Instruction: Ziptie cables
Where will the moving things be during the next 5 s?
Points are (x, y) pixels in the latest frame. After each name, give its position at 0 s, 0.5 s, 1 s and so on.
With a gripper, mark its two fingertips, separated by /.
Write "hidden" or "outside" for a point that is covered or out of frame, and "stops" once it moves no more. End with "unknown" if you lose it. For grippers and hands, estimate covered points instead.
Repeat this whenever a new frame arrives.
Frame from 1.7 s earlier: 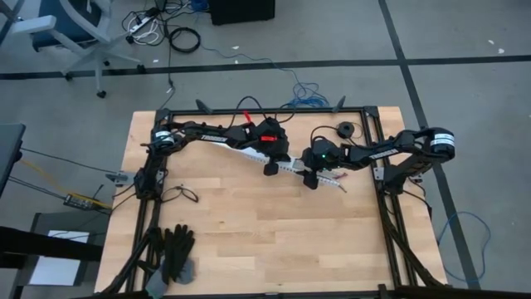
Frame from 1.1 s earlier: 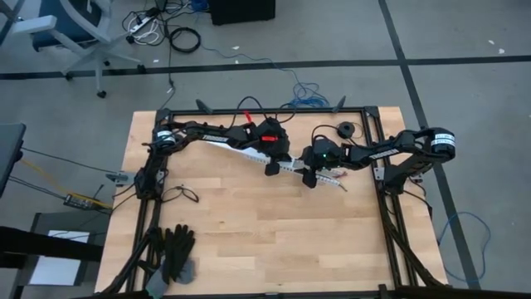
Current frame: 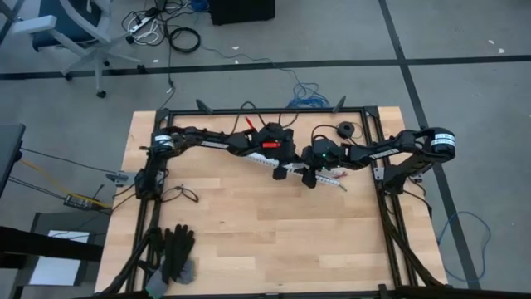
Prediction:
robot's left gripper: (302, 162)/(302, 162) (288, 159)/(288, 159) (292, 164)/(292, 164) (295, 166)/(295, 166) (300, 162)/(300, 162) (298, 162)/(298, 162) (291, 162)/(291, 162) (290, 163)/(290, 163) (294, 164)/(294, 164) (296, 164)/(296, 164) (300, 165)/(300, 165)
robot's right gripper: (294, 170)/(297, 161) (295, 170)/(297, 161) (295, 169)/(297, 161) (294, 169)/(297, 160) (296, 168)/(298, 158) (299, 171)/(302, 158) stops

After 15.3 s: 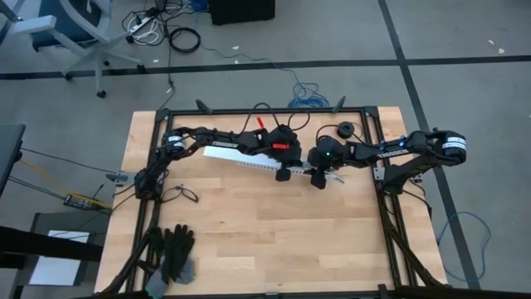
white slotted cable duct with wires: (287, 166) (285, 167) (284, 167) (284, 166) (285, 167) (285, 167) (276, 167) stops
robot's left gripper: (302, 165)/(302, 165) (307, 161)/(307, 161) (291, 160)/(291, 160) (280, 161)/(280, 161) (277, 164)/(277, 164) (281, 165)/(281, 165) stops
robot's right gripper: (304, 173)/(305, 165) (301, 172)/(303, 164) (301, 174)/(303, 162) (301, 173)/(303, 162) (301, 175)/(303, 164) (302, 174)/(303, 166) (293, 174)/(294, 166) (297, 178)/(298, 165) (300, 179)/(301, 165) (306, 180)/(308, 167) (299, 176)/(300, 168)

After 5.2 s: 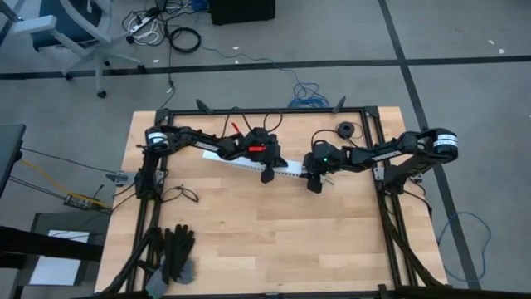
robot's left gripper: (286, 166)/(286, 166) (294, 167)/(294, 167) (293, 167)/(293, 167) (293, 167)/(293, 167) (295, 166)/(295, 166) (297, 163)/(297, 163) (292, 162)/(292, 162) (279, 166)/(279, 166) (279, 167)/(279, 167) (281, 168)/(281, 168) (286, 167)/(286, 167)
robot's right gripper: (298, 176)/(299, 168) (298, 177)/(299, 166) (307, 178)/(310, 163) (309, 181)/(310, 171) (303, 177)/(304, 168) (303, 181)/(304, 168) (307, 174)/(310, 159) (316, 172)/(321, 158) (307, 177)/(310, 163) (303, 175)/(305, 164) (298, 174)/(299, 167)

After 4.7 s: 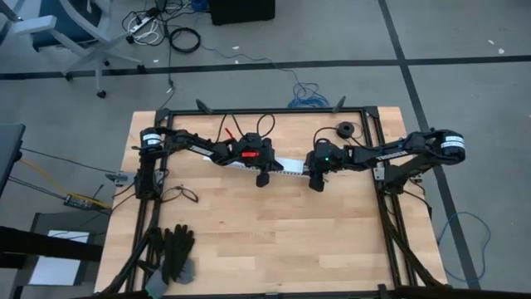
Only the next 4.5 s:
robot's right gripper: (303, 174)/(304, 168) (298, 176)/(300, 166) (304, 182)/(306, 167) (309, 177)/(312, 161) (315, 182)/(319, 167) (326, 182)/(332, 169) (321, 178)/(326, 163) (317, 177)/(322, 162) (309, 179)/(314, 163) (305, 178)/(308, 168)

